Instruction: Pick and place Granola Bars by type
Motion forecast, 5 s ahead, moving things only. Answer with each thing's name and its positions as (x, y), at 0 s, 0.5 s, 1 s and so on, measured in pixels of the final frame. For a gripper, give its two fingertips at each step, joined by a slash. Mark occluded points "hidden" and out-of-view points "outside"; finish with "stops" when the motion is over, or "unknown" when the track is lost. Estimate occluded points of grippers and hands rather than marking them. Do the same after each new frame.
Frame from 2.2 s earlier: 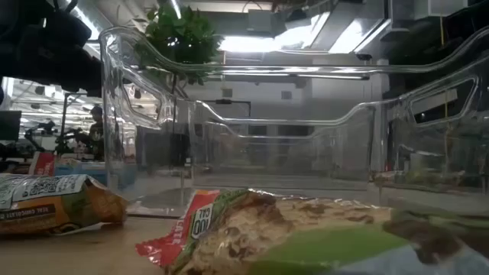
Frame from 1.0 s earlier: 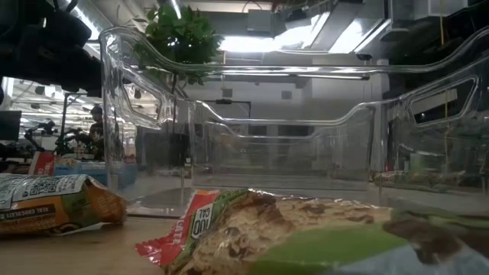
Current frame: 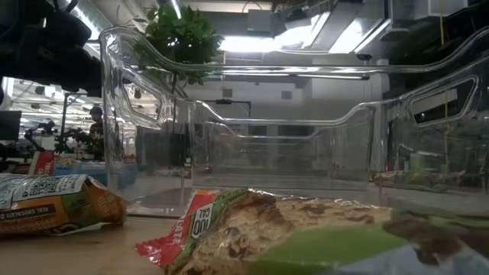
robot's left gripper: (131, 82)/(130, 82) (131, 82)/(130, 82) (131, 80)/(131, 80) (136, 38)/(136, 37) (139, 43)/(138, 41) outside outside (113, 62)/(113, 62) (83, 125)/(85, 121) (67, 158)/(79, 150) (66, 180)/(77, 176)
robot's right gripper: (393, 66)/(393, 66) (393, 66)/(393, 66) (393, 66)/(393, 66) (385, 68)/(385, 68) (385, 68)/(385, 68) (381, 29)/(381, 29) outside outside outside stops

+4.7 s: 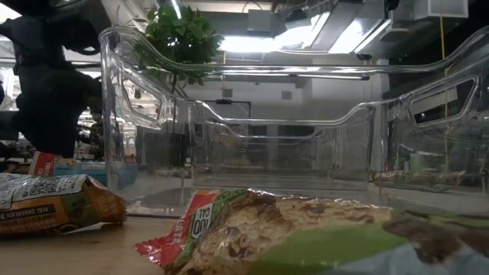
blue and orange granola bar: hidden hidden hidden (67, 151) (138, 79) hidden hidden hidden (300, 26) (291, 72) (276, 148)
robot's left gripper: (60, 168)/(72, 163) (62, 186)/(74, 183) (64, 184)/(71, 183) (79, 171)/(83, 169) (157, 92)/(160, 86) outside outside outside outside (316, 69)/(323, 61) (296, 161)/(301, 159)

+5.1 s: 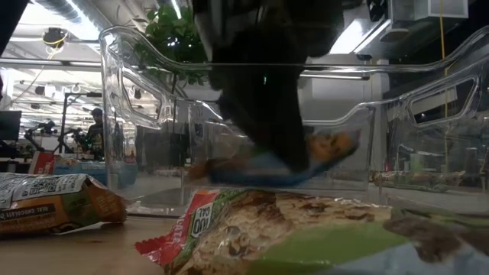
blue and orange granola bar: (274, 163) (265, 176) (265, 177) (264, 179) stops
robot's left gripper: (288, 183)/(293, 183) (280, 195)/(285, 195) (266, 177)/(278, 173) (265, 40)/(278, 14) outside (144, 5)/outside (119, 26)/(133, 19) (47, 60)/(61, 62) (42, 96)/(53, 85) (96, 146)/(110, 132) (98, 192)/(121, 177)
robot's right gripper: outside outside outside outside outside outside outside outside (331, 9)/(331, 9) (331, 12)/(331, 12) (332, 17)/(332, 17)

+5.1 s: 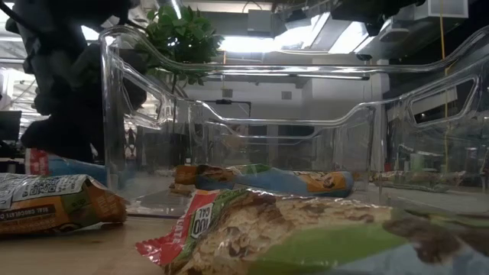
blue and red granola bar: (76, 170) (76, 170) (65, 163) (61, 120) (86, 37) hidden hidden hidden hidden (270, 60) (266, 111)
robot's left gripper: (99, 195)/(122, 181) (96, 196)/(116, 187) (96, 190)/(102, 187) (103, 155)/(107, 152) (145, 51)/(147, 45) outside outside outside outside (279, 65)/(281, 63) (274, 121)/(275, 120)

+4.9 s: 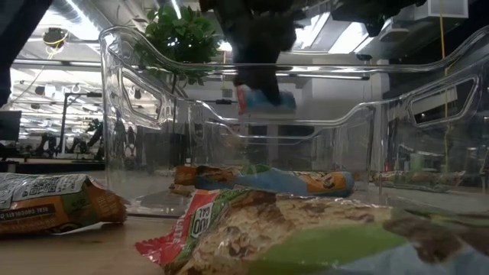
blue and red granola bar: (266, 101) (264, 151) (268, 162) (269, 166) stops
robot's left gripper: (276, 108)/(277, 107) (272, 159)/(273, 159) (275, 162)/(277, 161) (273, 115)/(277, 110) (244, 49)/(245, 39) outside (61, 29)/(33, 8) outside outside outside outside

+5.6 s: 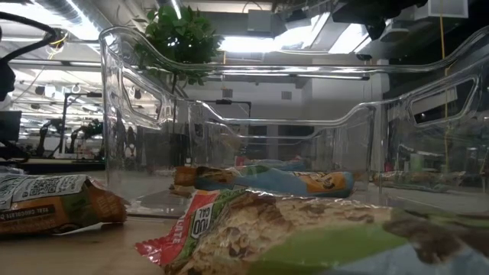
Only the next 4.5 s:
dark purple granola bar: (6, 173) (12, 141) (80, 40) (149, 22) (218, 5) (247, 47) (269, 94) (264, 147) hidden hidden
robot's left gripper: outside outside (70, 72)/(66, 63) outside (241, 12)/(244, 7) (279, 41)/(282, 38) (270, 99)/(273, 98) (267, 139)/(269, 138) (260, 150)/(264, 150) (264, 106)/(269, 103)

